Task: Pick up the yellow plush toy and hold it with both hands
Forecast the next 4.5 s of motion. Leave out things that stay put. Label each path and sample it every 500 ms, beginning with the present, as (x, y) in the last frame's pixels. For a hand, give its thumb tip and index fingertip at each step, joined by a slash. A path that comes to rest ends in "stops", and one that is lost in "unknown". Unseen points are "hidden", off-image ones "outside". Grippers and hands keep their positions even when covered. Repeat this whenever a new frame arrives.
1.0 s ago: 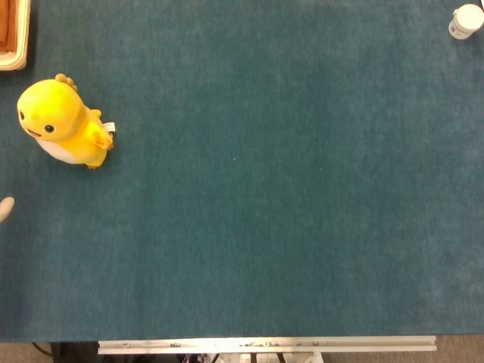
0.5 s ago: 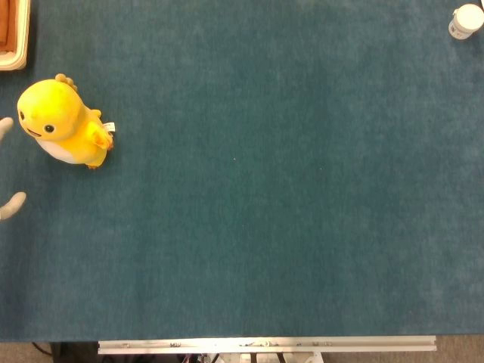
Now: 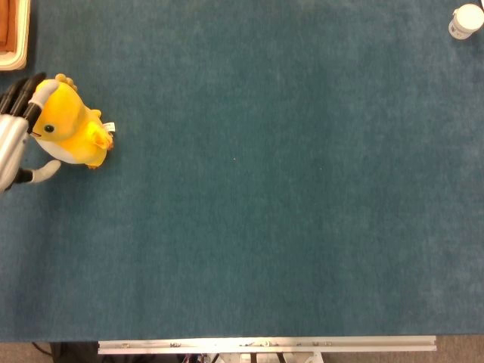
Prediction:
yellow plush toy: (67, 123) (67, 123) (69, 125) (83, 133) (116, 133) (149, 129) (166, 138) (178, 145) (178, 141) (195, 129)
left robot hand: (58, 163)/(56, 83) (66, 143)/(74, 64) (72, 140)/(79, 86) (90, 131)/(82, 102) (114, 124)/(103, 95) (142, 120)/(129, 89) (159, 128)/(148, 97) (174, 137)/(164, 104) (177, 140)/(174, 98) (162, 145)/(154, 53)
right robot hand: outside outside outside outside (416, 144)/(410, 72) (319, 174)/(311, 77) (261, 172)/(256, 75) (219, 184)/(206, 85) (217, 160)/(200, 111) (232, 156)/(220, 107)

